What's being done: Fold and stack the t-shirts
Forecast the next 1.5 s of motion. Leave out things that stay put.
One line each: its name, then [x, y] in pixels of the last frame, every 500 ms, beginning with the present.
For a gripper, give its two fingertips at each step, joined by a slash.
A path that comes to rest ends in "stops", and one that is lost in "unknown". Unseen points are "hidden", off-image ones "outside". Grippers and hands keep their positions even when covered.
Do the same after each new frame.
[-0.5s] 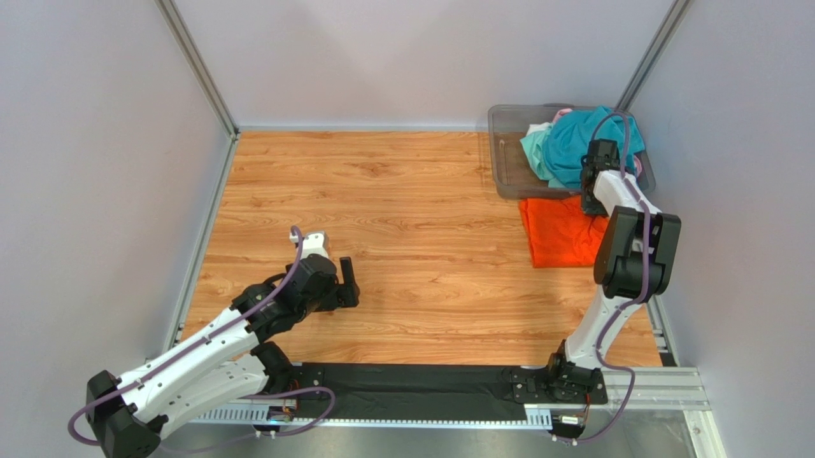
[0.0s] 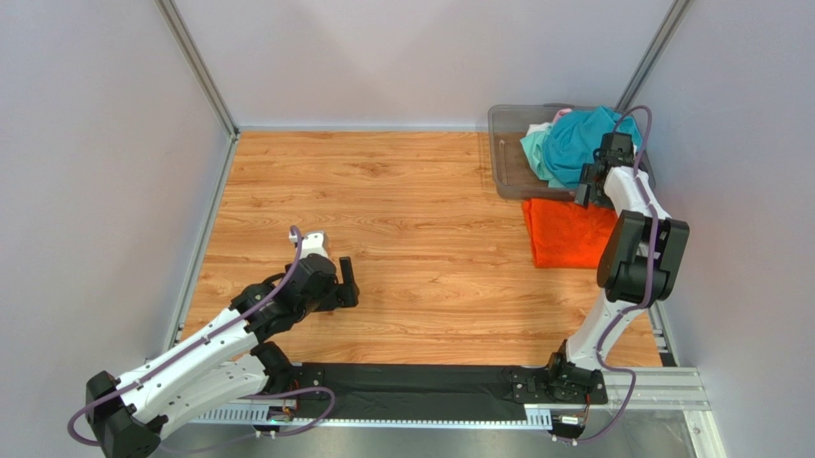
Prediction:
robot's left gripper: [322, 293]/[358, 289] [307, 286]/[343, 279] [297, 286]/[333, 275] [296, 289]/[328, 278]
robot's right gripper: [591, 207]/[628, 214] [563, 199]/[601, 214] [503, 261]/[538, 265] [499, 267]/[532, 272]

